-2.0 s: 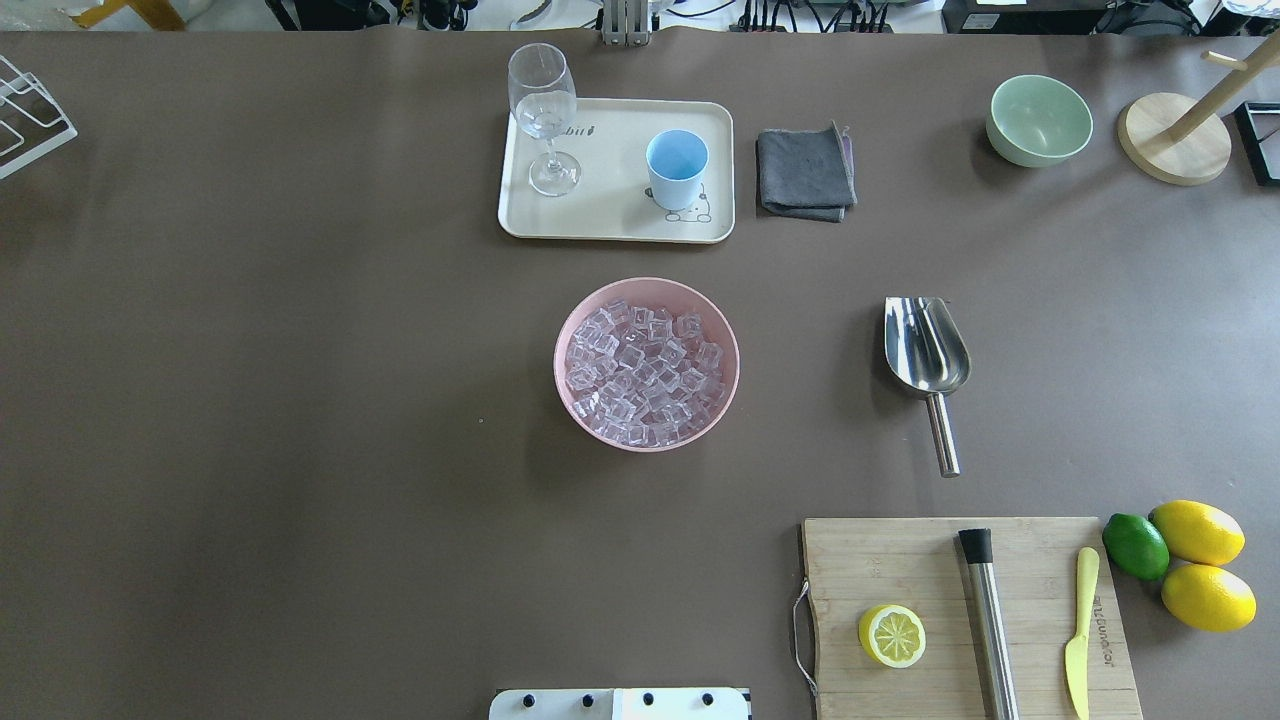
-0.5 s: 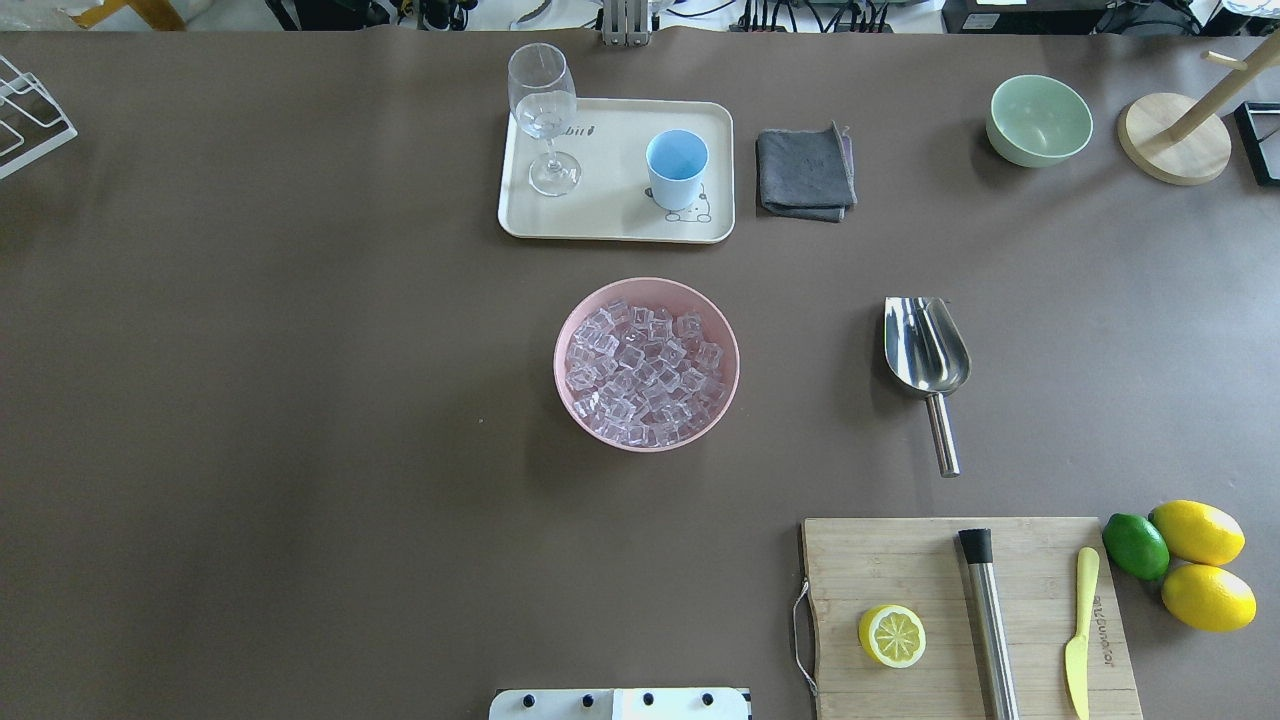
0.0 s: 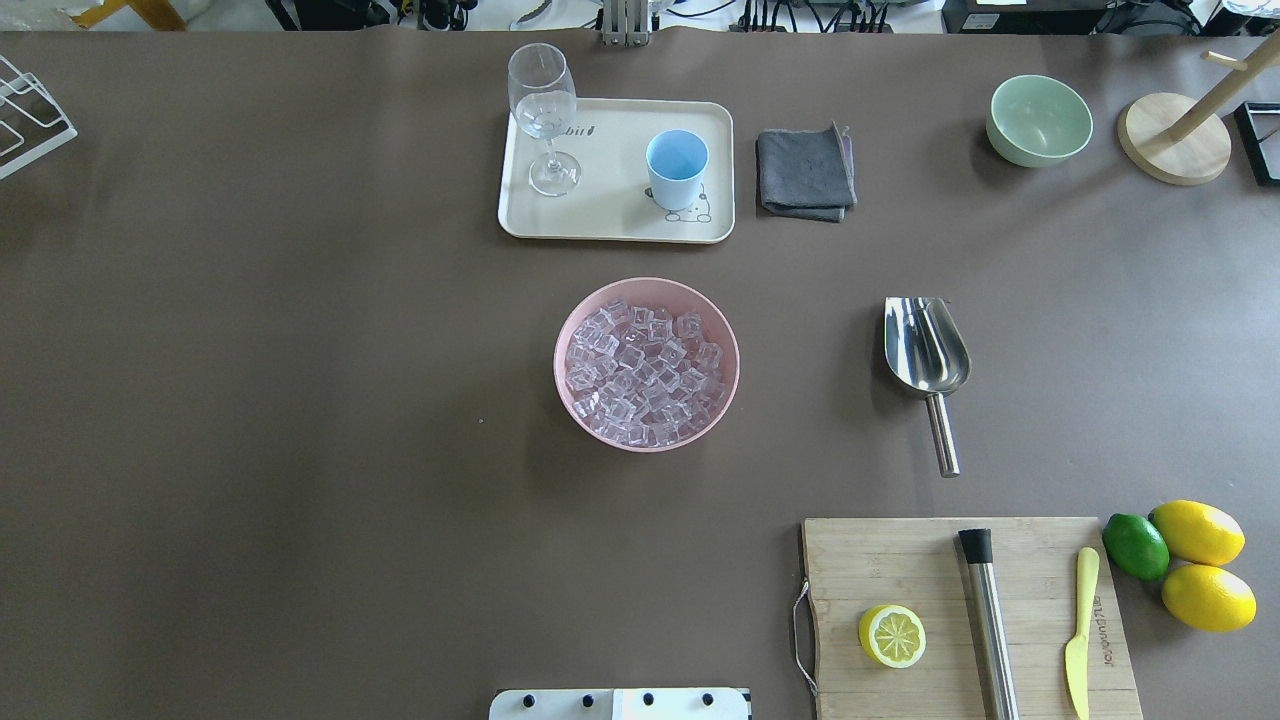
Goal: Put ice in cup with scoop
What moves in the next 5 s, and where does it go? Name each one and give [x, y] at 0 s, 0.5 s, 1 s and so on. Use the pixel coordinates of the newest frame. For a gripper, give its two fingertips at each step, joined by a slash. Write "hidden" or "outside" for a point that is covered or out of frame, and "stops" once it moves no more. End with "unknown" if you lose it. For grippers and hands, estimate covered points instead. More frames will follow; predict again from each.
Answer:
metal ice scoop: [930, 366] [930, 366] [930, 366] [930, 366] [930, 366] [930, 366] [930, 366] [930, 366] [930, 366] [933, 360] [967, 313]
robot's left gripper: outside outside outside outside outside outside/[22, 332] [126, 293]/[145, 350] [179, 307]/[190, 370] [259, 341]/[261, 413] [323, 376]/[322, 453] [393, 392]/[390, 473]
robot's right gripper: outside [1261, 274]/outside [1103, 298]/[1186, 305] [963, 383]/[1043, 382] [907, 441]/[983, 436] [896, 446]/[969, 441] [901, 449]/[969, 446] [904, 453]/[970, 451] [926, 456]/[945, 456] [930, 449]/[947, 448] [999, 381]/[1019, 378]

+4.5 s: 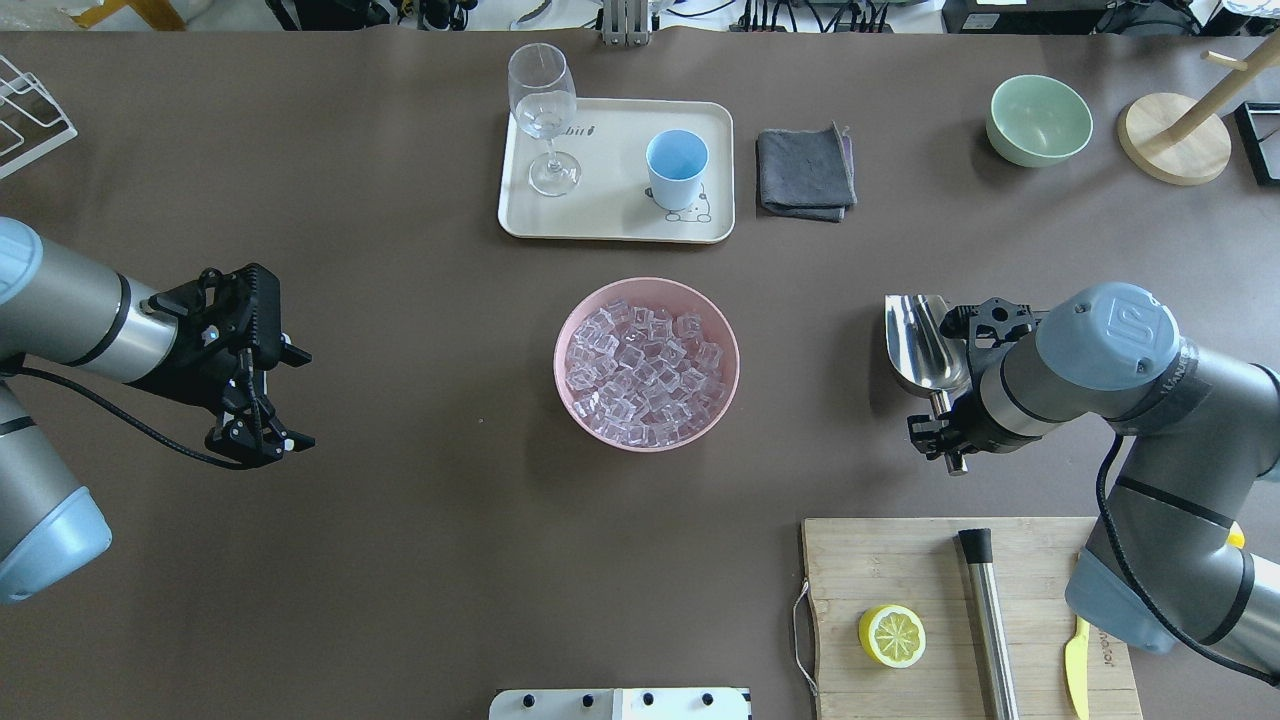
metal ice scoop: [932, 362] [966, 315] [1000, 268] [1014, 290] [990, 318] [938, 355] [848, 384] [805, 380] [781, 374] [753, 368] [731, 365]
robot's left gripper: [320, 375]/[319, 451] [390, 391]/[388, 471] [436, 403]/[434, 483] [489, 403]/[490, 483] [508, 391]/[520, 467] [519, 386]/[532, 461] [529, 386]/[541, 459] [531, 376]/[541, 447] [533, 367]/[541, 437] [546, 367]/[552, 437] [543, 368]/[547, 437]
robot's right gripper: [929, 450]/[946, 450] [996, 384]/[1015, 381] [1037, 365]/[1055, 359] [1090, 392]/[1106, 379] [1085, 403]/[1099, 386] [1024, 442]/[1035, 422] [969, 429]/[976, 407] [937, 396]/[942, 373] [908, 371]/[913, 349] [865, 361]/[869, 341] [854, 375]/[857, 355]

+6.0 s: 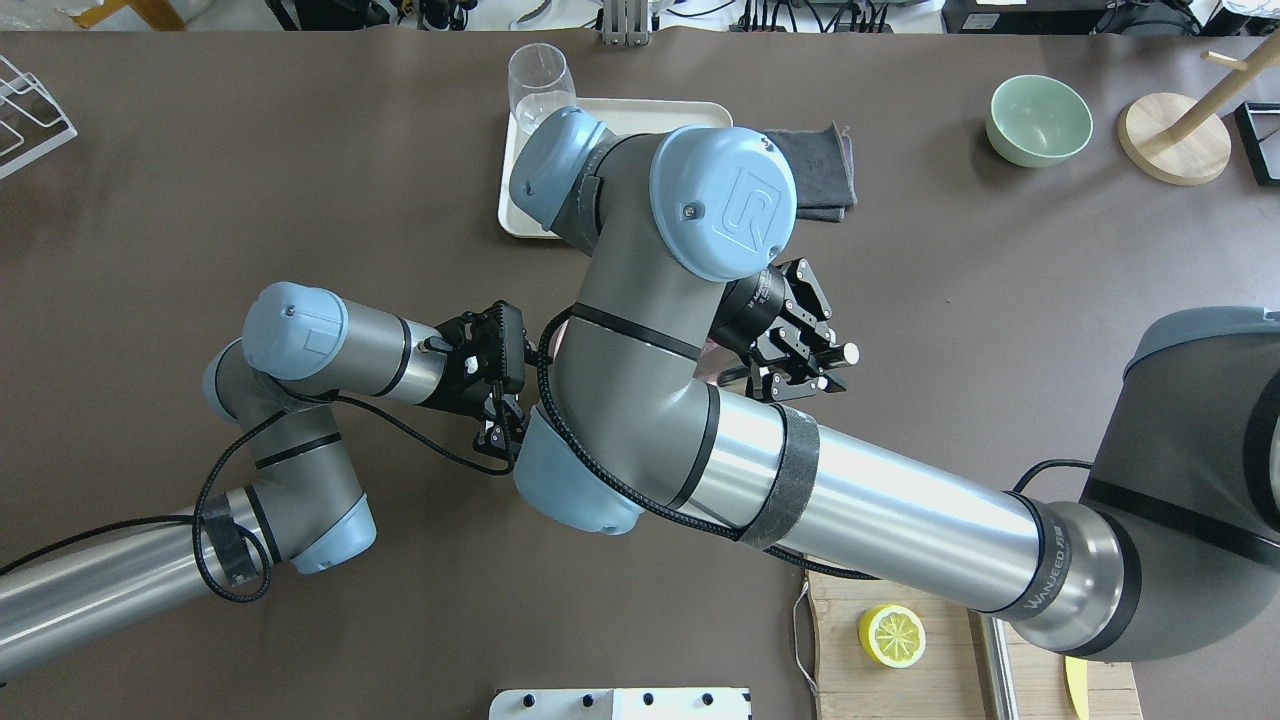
metal ice scoop: [720, 374] [716, 375] [718, 379] [718, 384] [719, 382] [715, 382] [708, 390] [702, 398] [697, 407] [701, 381] [706, 350]
clump of clear ice cubes: hidden hidden hidden [652, 386] [656, 385] [656, 387] [654, 399] [650, 408] [645, 415] [649, 391] [654, 361]
robot's right gripper: [835, 389]/[838, 370] [821, 387]/[824, 368] [827, 391]/[829, 373] [827, 394]/[827, 376] [816, 396]/[816, 378] [811, 397]/[811, 380] [808, 414]/[808, 396] [802, 424]/[802, 407] [799, 429]/[798, 412] [806, 398]/[805, 380] [810, 366]/[809, 348]

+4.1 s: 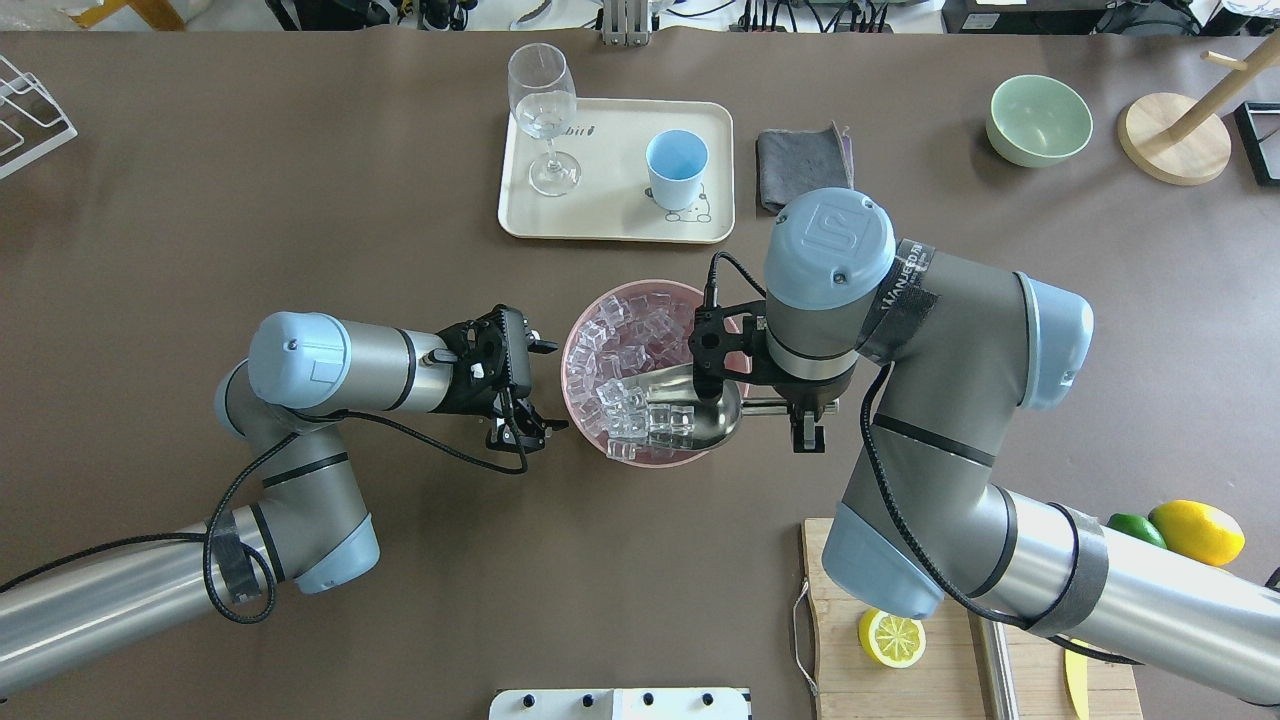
metal ice scoop: [696, 408] [701, 377] [707, 345] [714, 317] [734, 261] [780, 216] [802, 198] [786, 186] [722, 166] [701, 163] [698, 167]
clump of clear ice cubes: [644, 416] [650, 387] [655, 357] [662, 327] [682, 254] [738, 190] [774, 168] [769, 163] [708, 147] [685, 142] [683, 143]
robot's left gripper: [555, 356]/[563, 426] [554, 355]/[562, 426] [554, 355]/[562, 426] [553, 355]/[562, 426] [551, 357]/[559, 427] [550, 356]/[558, 427] [534, 343]/[543, 414] [504, 306]/[517, 375] [466, 278]/[482, 344] [446, 281]/[464, 346] [433, 285]/[452, 348]
robot's right gripper: [799, 429]/[798, 411] [807, 393]/[806, 376] [811, 361]/[810, 343] [823, 320]/[823, 302] [830, 310]/[836, 293] [833, 311]/[848, 300] [829, 306]/[848, 301] [786, 294]/[805, 291] [715, 263]/[733, 261] [694, 287]/[713, 286] [694, 274]/[713, 275]

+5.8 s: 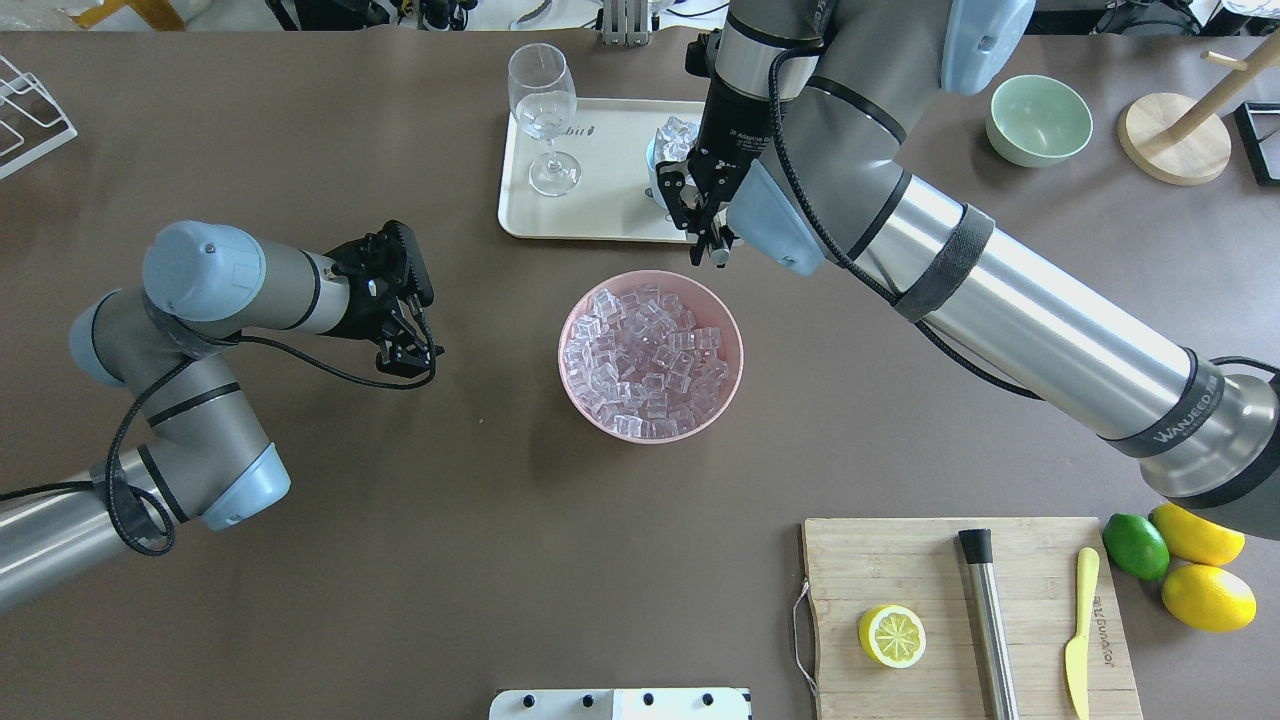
metal ice scoop: [694, 174] [690, 181] [694, 184] [698, 184] [715, 167] [794, 175] [861, 190] [901, 258] [925, 312] [922, 342] [930, 351]
robot's left gripper: [393, 292]/[415, 355] [372, 293]/[397, 354] [347, 295]/[375, 356] [310, 290]/[341, 351] [275, 295]/[309, 357] [194, 280]/[236, 342] [89, 269]/[141, 327] outside/[13, 331] outside outside outside
robot's right gripper: [690, 267]/[709, 268] [685, 259]/[704, 262] [687, 257]/[705, 261] [691, 259]/[709, 263] [708, 251]/[727, 253] [808, 270]/[827, 270] [903, 328]/[923, 326] [931, 400]/[950, 398] [916, 433]/[934, 433] [922, 441]/[939, 441] [933, 450]/[950, 449]

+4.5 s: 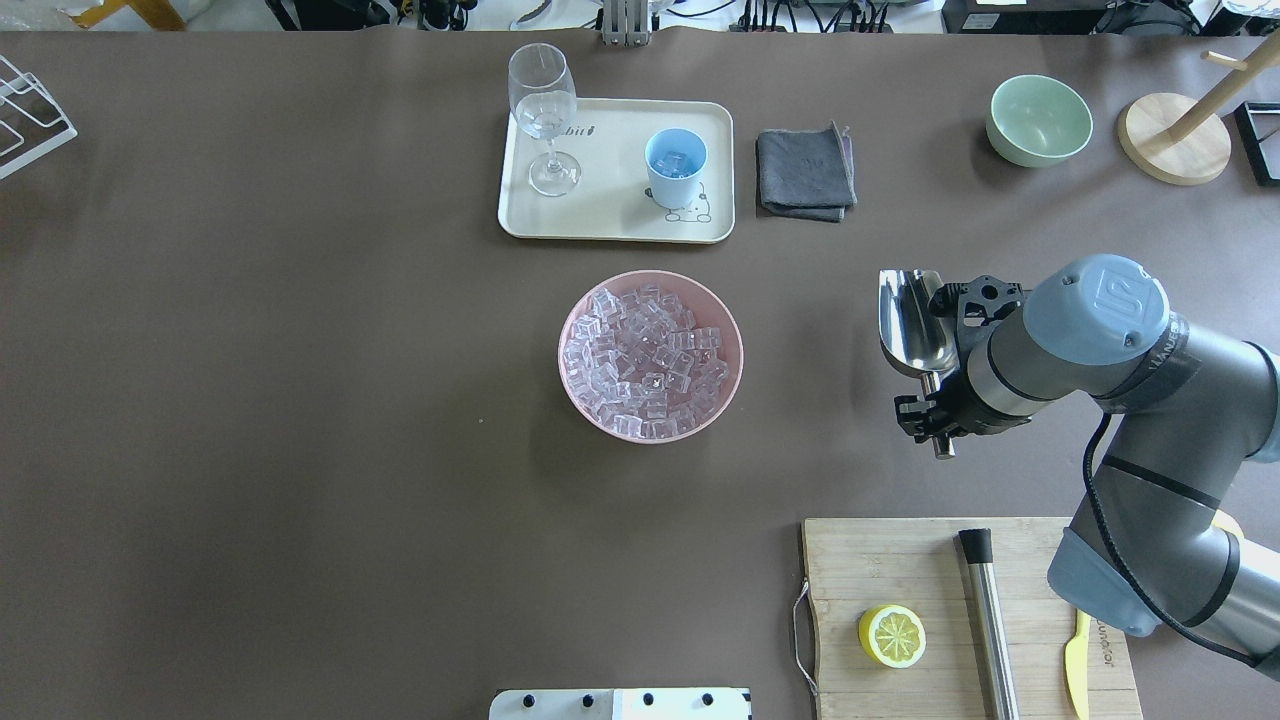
metal ice scoop: [922, 342] [929, 350] [936, 358] stops
robot's right gripper: [921, 441]/[938, 441] [933, 449]/[950, 449] [934, 454]/[951, 454] [934, 457]/[951, 457] [915, 464]/[965, 463] [904, 465]/[981, 464] [959, 415]/[1042, 408] [1121, 360]/[1204, 340] outside outside outside

